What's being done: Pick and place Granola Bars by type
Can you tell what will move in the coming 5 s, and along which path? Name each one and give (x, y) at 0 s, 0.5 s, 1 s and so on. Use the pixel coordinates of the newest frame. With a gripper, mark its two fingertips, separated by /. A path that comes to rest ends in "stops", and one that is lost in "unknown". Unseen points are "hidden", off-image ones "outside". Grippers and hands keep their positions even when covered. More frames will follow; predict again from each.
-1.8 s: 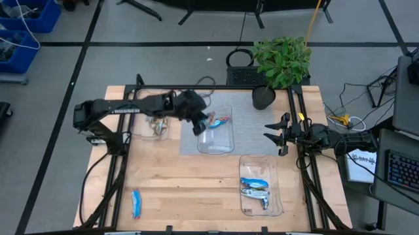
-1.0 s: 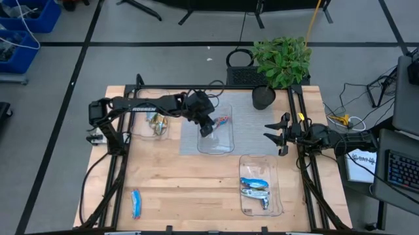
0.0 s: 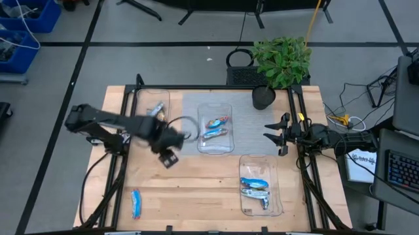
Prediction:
bright blue granola bar: (136, 204) (136, 204) (136, 204) hidden hidden hidden (172, 166) (183, 143) (200, 122) (206, 111) (208, 110)
robot's left gripper: (162, 149)/(166, 156) (133, 186)/(142, 186) (139, 201)/(148, 200) (133, 204)/(142, 204) (134, 205)/(142, 206) (139, 205)/(140, 205) (168, 177)/(168, 177) (186, 144)/(186, 144) (197, 123)/(198, 123) (209, 117)/(209, 117) (207, 112)/(207, 113)

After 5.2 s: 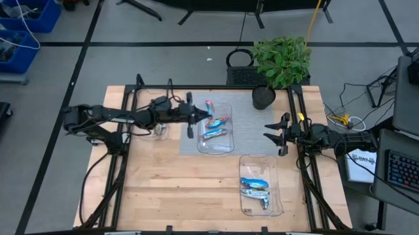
bright blue granola bar: (210, 110) (218, 120) (219, 130) (217, 136) (217, 140) (217, 144) stops
robot's left gripper: (211, 114)/(211, 114) (225, 120)/(225, 120) (209, 133)/(209, 133) (212, 142)/(212, 143) (213, 141)/(213, 144) (217, 135)/(216, 140) (191, 125)/(191, 131) (172, 126)/(172, 132) (167, 127)/(168, 133) (167, 129)/(168, 135) (167, 131)/(168, 137)

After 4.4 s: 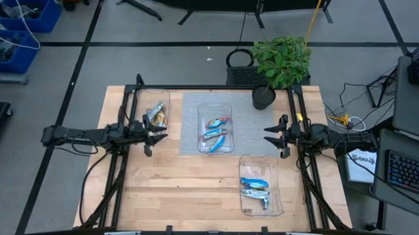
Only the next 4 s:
robot's left gripper: (167, 129)/(168, 135) (167, 131)/(168, 137) (167, 133)/(168, 139) (167, 133)/(168, 139) (167, 133)/(168, 139) (167, 133)/(168, 139) (167, 133)/(168, 139) (167, 136)/(167, 136) (168, 138)/(168, 138)
robot's right gripper: (264, 137)/(264, 130) (263, 138)/(263, 132) (264, 147)/(263, 140) (264, 147)/(263, 140) (268, 144)/(266, 136) (265, 145)/(263, 139) (265, 147)/(263, 140) (264, 143)/(264, 142) (263, 141)/(263, 141)

